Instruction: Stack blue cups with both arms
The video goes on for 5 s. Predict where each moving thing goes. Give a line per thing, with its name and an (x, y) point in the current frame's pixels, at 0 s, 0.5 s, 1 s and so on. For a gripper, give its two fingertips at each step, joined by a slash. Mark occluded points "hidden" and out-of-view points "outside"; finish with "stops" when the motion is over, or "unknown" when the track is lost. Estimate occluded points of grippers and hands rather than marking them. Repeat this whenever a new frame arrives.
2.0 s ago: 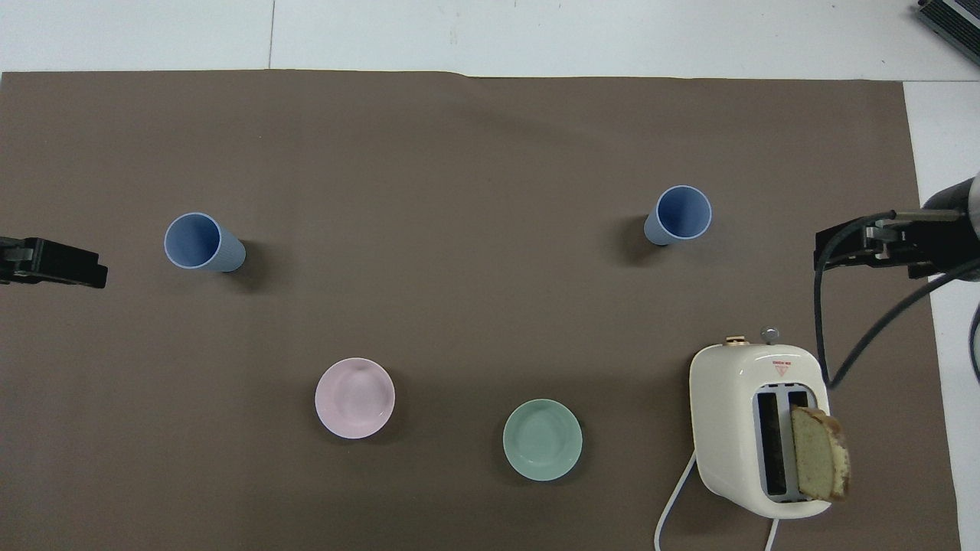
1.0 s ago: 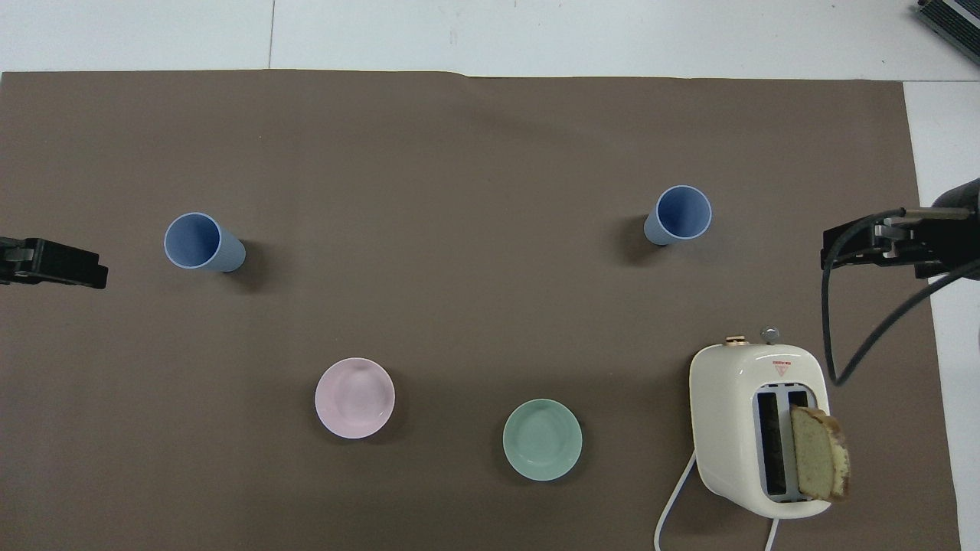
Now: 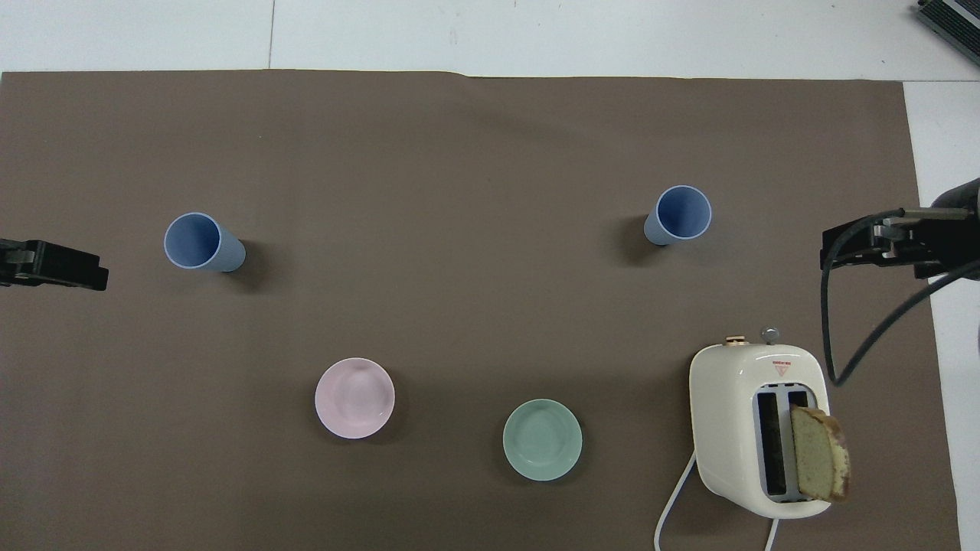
blue cup: (204, 243) (204, 243) (204, 243) (204, 243) (204, 243) (204, 243) (204, 243) (204, 243) (204, 243) (202, 239) (190, 206)
robot's left gripper: (96, 277)/(7, 275) (97, 278)/(9, 276) (93, 276)/(4, 274) (55, 242)/outside (62, 205)/outside (113, 186)/(43, 198) (165, 210)/(103, 223) (201, 232)/(144, 245) (203, 232)/(148, 245) (191, 239)/(173, 243) (162, 211)/(160, 211)

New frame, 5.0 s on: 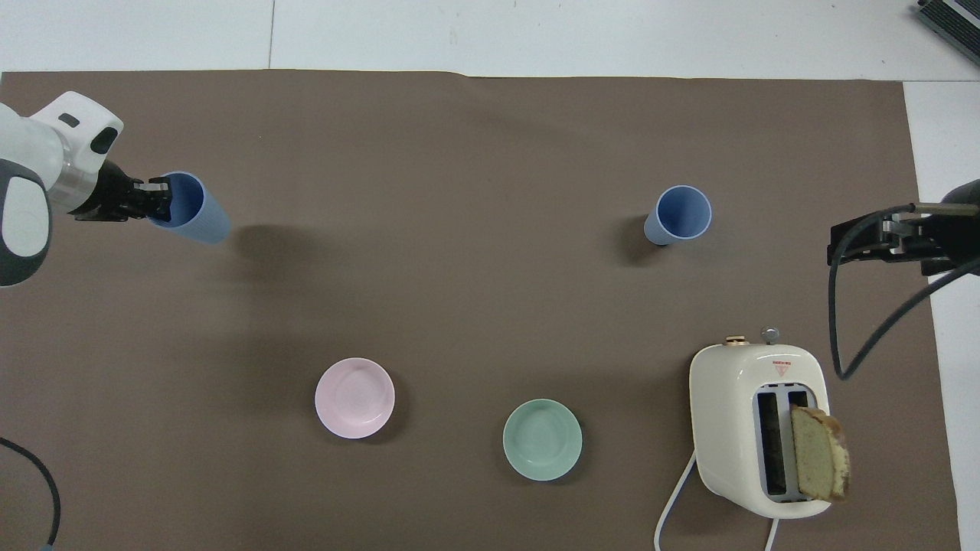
blue cup: (188, 207) (240, 178) (344, 192) (390, 215) (455, 257) (462, 266) stops
robot's left gripper: (163, 212)/(160, 212) (217, 187)/(215, 188) (354, 210)/(351, 211) (426, 253)/(423, 254) (438, 267)/(436, 267) (446, 253)/(412, 265) (399, 215)/(339, 231) (286, 212)/(218, 223) (197, 225)/(124, 227) (150, 236)/(69, 233) (115, 259)/(25, 255)
robot's right gripper: (920, 265)/(833, 256) (920, 262)/(833, 253) (915, 256)/(829, 247) (878, 219)/(799, 211) (829, 180)/(759, 173) (769, 169)/(707, 165) (750, 186)/(691, 183) (738, 208)/(683, 206) (716, 214)/(697, 213) (711, 208)/(708, 208) (670, 197)/(667, 196)

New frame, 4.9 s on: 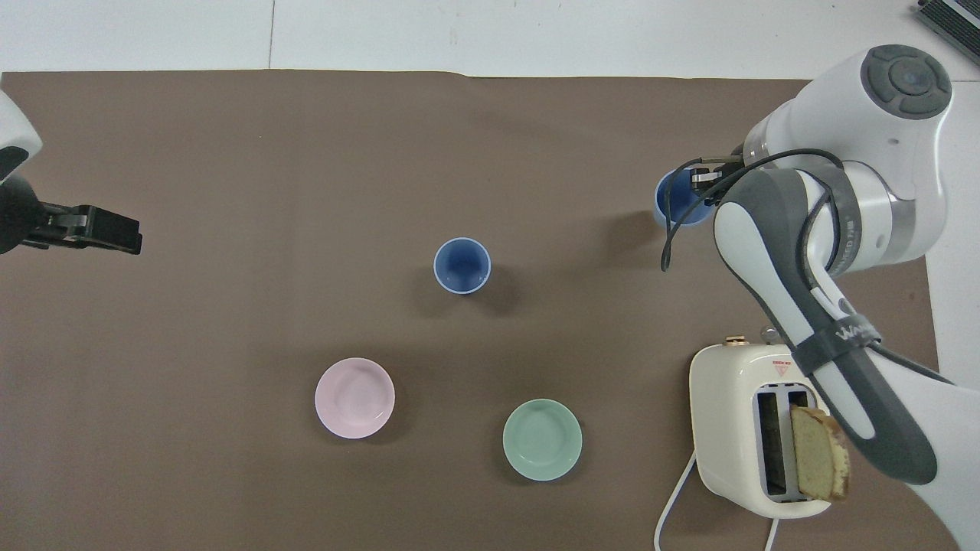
blue cup: (684, 197) (581, 209) (484, 234) (455, 245) (456, 251) (458, 257) stops
robot's left gripper: (118, 253)/(28, 249) (105, 269)/(12, 264) stops
robot's right gripper: (686, 196)/(682, 196) (570, 221)/(567, 220) (507, 241)/(503, 240) (488, 248)/(484, 248) (491, 262)/(488, 261) (490, 263)/(487, 262) (496, 266)/(482, 263) (551, 252)/(491, 237) (705, 234)/(634, 214) (838, 238)/(756, 222) (871, 252)/(785, 244)

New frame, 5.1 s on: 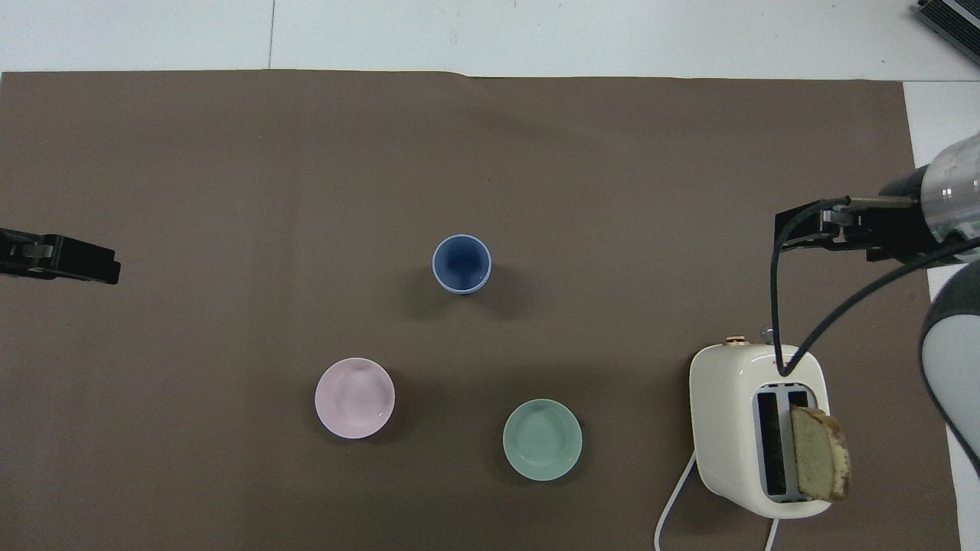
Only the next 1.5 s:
robot's right gripper: (874, 252)/(787, 244) (893, 257)/(803, 249) (904, 255)/(815, 250) (907, 255)/(817, 250)

